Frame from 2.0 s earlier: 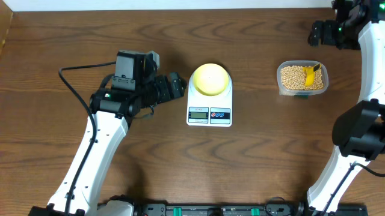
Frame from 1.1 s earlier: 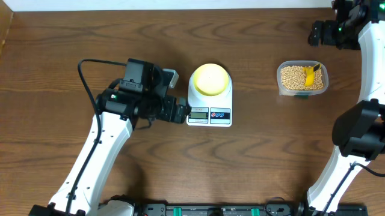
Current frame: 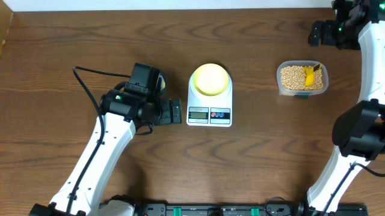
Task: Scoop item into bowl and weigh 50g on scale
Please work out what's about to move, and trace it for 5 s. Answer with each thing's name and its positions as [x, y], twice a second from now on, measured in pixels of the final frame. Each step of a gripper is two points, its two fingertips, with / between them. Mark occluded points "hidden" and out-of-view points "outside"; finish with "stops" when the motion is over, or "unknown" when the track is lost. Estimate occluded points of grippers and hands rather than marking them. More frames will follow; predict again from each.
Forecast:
robot's left gripper: [151, 116]/[180, 113] [151, 116]/[180, 113] [151, 116]/[180, 113] [161, 82]/[187, 72] [213, 80]/[240, 80] [218, 87]/[245, 86] [218, 87]/[245, 87] [218, 93]/[244, 91] [215, 99]/[243, 99] [213, 118]/[239, 125] [209, 133]/[231, 148]

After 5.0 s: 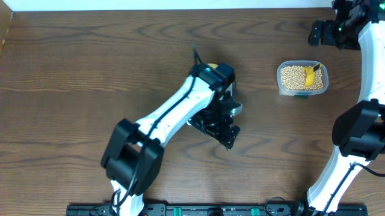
robot's left gripper: [209, 133]/[231, 148] [222, 118]/[233, 142] [215, 118]/[225, 143] [211, 105]/[218, 131] [213, 109]/[216, 134] [224, 123]/[230, 148] [223, 127]/[244, 140] [222, 121]/[248, 131] [225, 117]/[252, 121] [235, 98]/[265, 102] [229, 107]/[258, 104]

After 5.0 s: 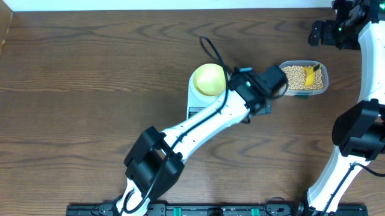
robot's left gripper: [229, 107]/[258, 104] [224, 117]/[248, 104] [215, 120]/[236, 102] [215, 120]/[234, 101] [214, 117]/[233, 98] [215, 113]/[234, 94] [213, 115]/[230, 95] [213, 113]/[231, 94] [218, 107]/[236, 89] [216, 100]/[239, 83] [181, 98]/[213, 88]

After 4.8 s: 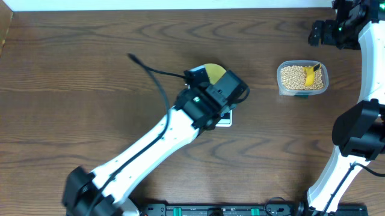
robot's left gripper: [192, 106]/[222, 95] [159, 92]/[194, 89] [143, 91]/[175, 89] [157, 99]/[187, 101] [161, 95]/[185, 114] [175, 106]/[184, 133] [177, 92]/[182, 121] [181, 97]/[181, 124] [180, 94]/[180, 121] [183, 92]/[182, 119] [184, 91]/[182, 118]

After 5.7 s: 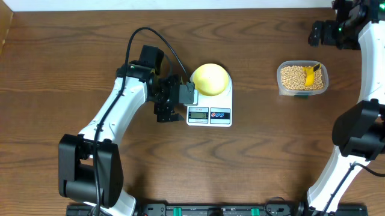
robot's right gripper: [310, 40]/[341, 42] [310, 40]/[341, 42] [310, 40]/[341, 42] [310, 40]/[341, 42] [310, 39]/[341, 42] [312, 56]/[340, 61] [304, 68]/[324, 72] [309, 66]/[310, 66] [298, 61]/[312, 63] [297, 63]/[319, 65] [307, 66]/[307, 66]

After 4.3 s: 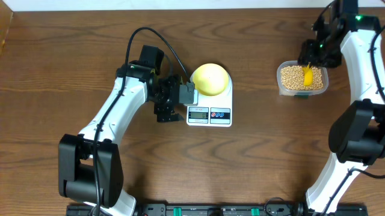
robot's right gripper: [299, 60]/[316, 63] [303, 68]/[309, 68] [306, 70]/[309, 70] [307, 72]/[307, 72] [305, 68]/[309, 69] [309, 70]/[309, 70] [314, 73]/[314, 73] [316, 75]/[316, 75] [311, 77]/[311, 77] [307, 75]/[307, 75] [312, 74]/[312, 74]

